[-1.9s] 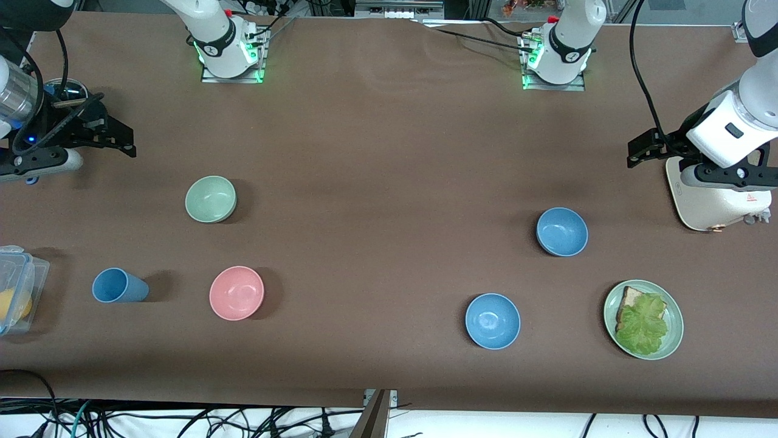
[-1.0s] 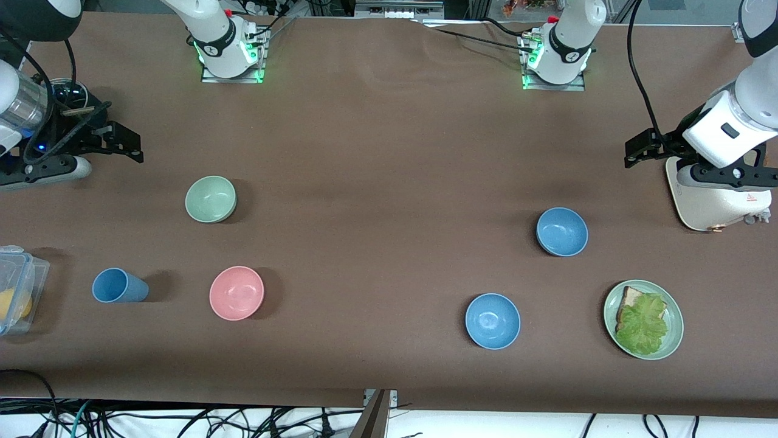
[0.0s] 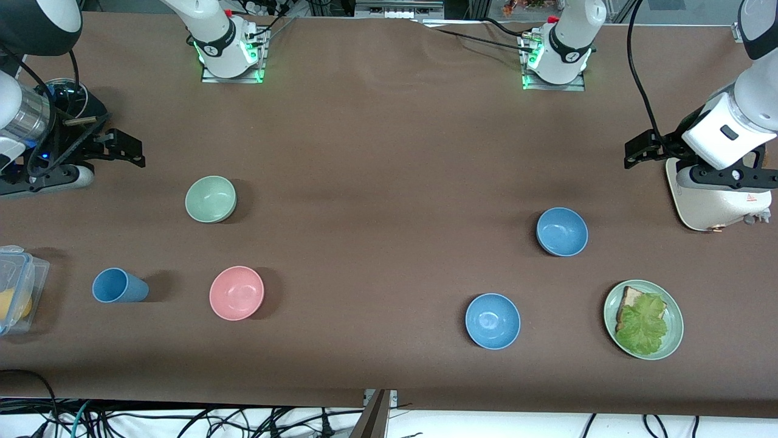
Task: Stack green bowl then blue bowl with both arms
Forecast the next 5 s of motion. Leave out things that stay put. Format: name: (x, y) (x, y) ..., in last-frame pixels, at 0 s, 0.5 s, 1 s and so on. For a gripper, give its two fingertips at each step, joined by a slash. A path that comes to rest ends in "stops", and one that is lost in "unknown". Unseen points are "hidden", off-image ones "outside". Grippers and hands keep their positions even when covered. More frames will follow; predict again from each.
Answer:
green bowl: (210, 198) (210, 198) (210, 198) (210, 198) (210, 198) (210, 198) (212, 205) (234, 215) (320, 218) (397, 222) (418, 225)
robot's right gripper: (95, 171)/(141, 163) (98, 172)/(144, 164) (122, 189)/(163, 183) (144, 200)/(180, 196) (165, 203)/(197, 200) (177, 208)/(200, 206) (189, 208)/(193, 208) (197, 217)/(199, 216) (291, 217)/(293, 217) (378, 219)/(379, 220) (398, 216)/(399, 217)

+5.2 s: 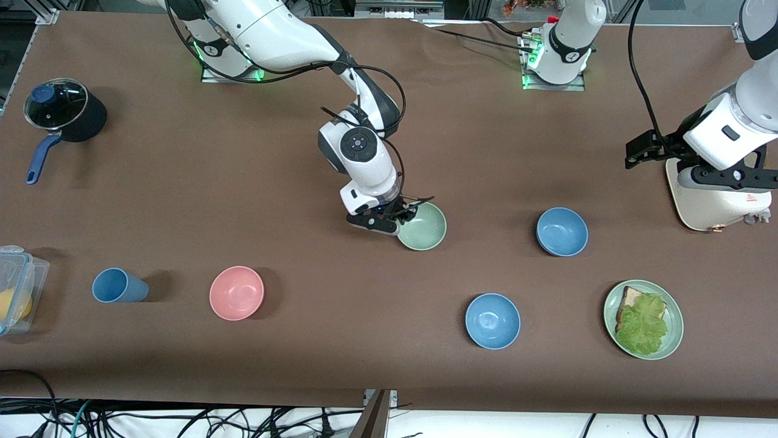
blue bowl: (562, 231) (562, 231) (562, 231) (562, 231) (561, 231) (559, 235) (555, 246) (514, 243) (455, 217) (423, 205) (422, 215)
robot's left gripper: (628, 164)/(675, 167) (627, 166)/(674, 169) (623, 171)/(669, 175) (595, 230)/(633, 235) (560, 232)/(589, 238) (574, 240)/(579, 242) (577, 257)/(579, 257) (537, 255)/(539, 255) (468, 223)/(470, 224) (443, 214)/(444, 215) (440, 224)/(442, 225)
robot's right gripper: (394, 219)/(402, 220) (325, 230)/(358, 235) (220, 219)/(261, 219) (146, 183)/(189, 180) (119, 172)/(162, 169) (114, 181)/(159, 178) (108, 187)/(153, 184) (98, 188)/(144, 185) stops

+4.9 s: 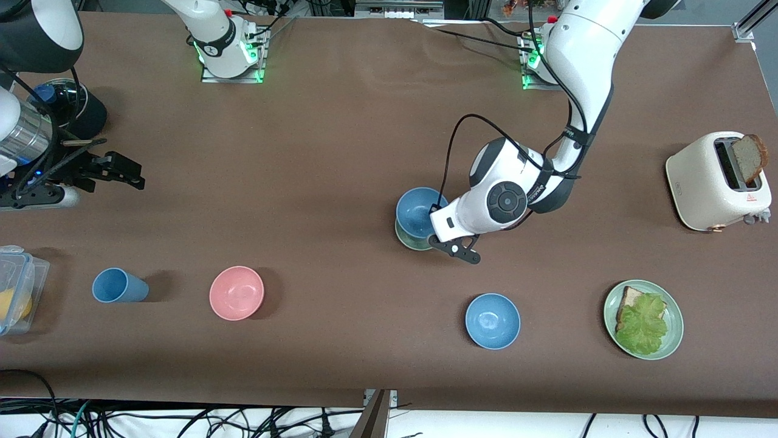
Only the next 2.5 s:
robot's left gripper: (442, 222)/(444, 223) (433, 230)/(447, 237) (458, 230)/(491, 243) (499, 224)/(538, 237) (572, 175)/(620, 186) (631, 164)/(680, 170)

